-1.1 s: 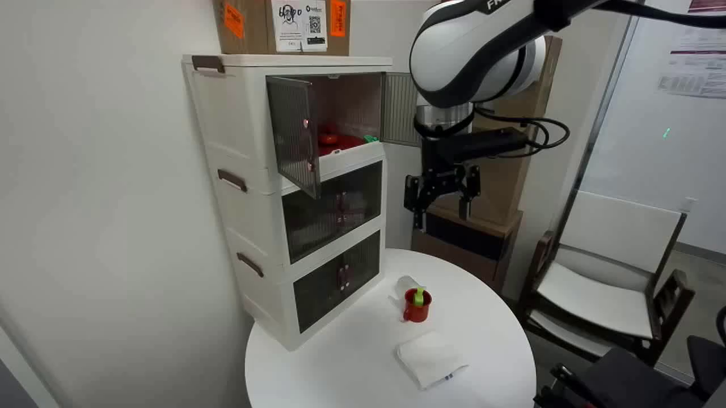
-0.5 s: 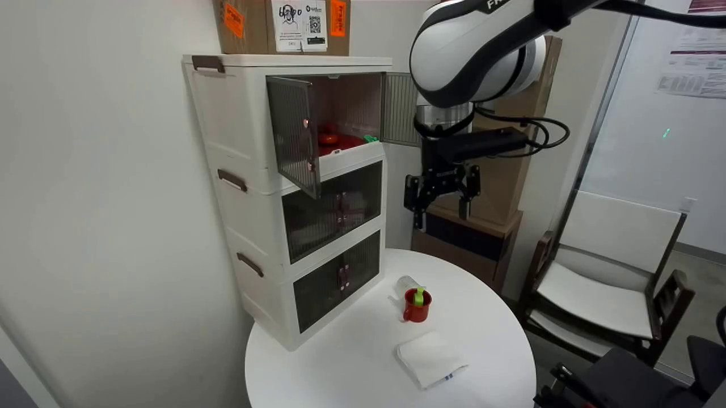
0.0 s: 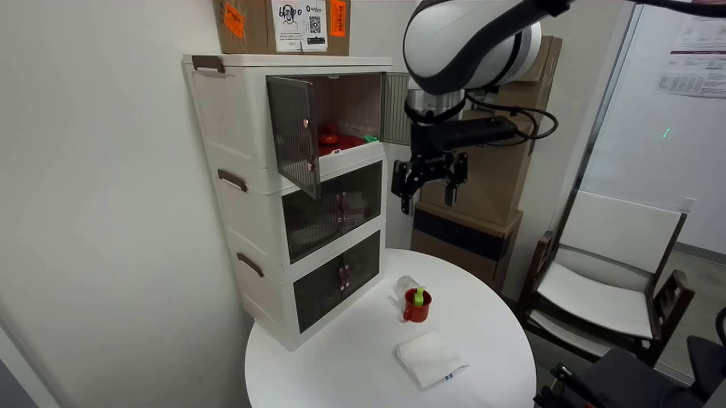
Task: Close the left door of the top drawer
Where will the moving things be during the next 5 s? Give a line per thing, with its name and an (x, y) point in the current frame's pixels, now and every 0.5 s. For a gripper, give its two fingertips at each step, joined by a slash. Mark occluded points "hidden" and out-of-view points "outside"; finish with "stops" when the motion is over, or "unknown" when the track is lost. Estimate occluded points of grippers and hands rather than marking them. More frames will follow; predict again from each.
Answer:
dark translucent cabinet door: (294, 133) (294, 133) (294, 133) (294, 133) (297, 132) (301, 131) (308, 128) (314, 121) (307, 119) stops
gripper: (448, 204)/(410, 214) (425, 156)/(390, 165) (401, 120)/(365, 126) (383, 95)/(345, 95) (362, 90)/(322, 87) (338, 101)/(296, 105) (355, 83)/(316, 97) (372, 65)/(333, 75) (361, 96)/(325, 103) (358, 114)/(328, 120) (355, 118)/(326, 121)

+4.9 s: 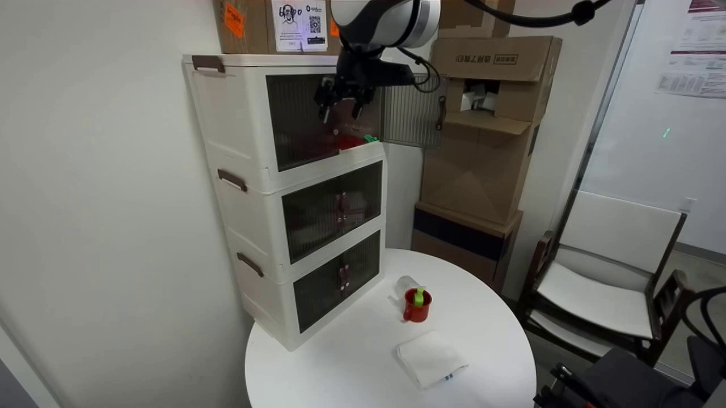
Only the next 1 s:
gripper: (354, 117)/(325, 121) (407, 116)/(376, 119) (466, 173)/(435, 180)

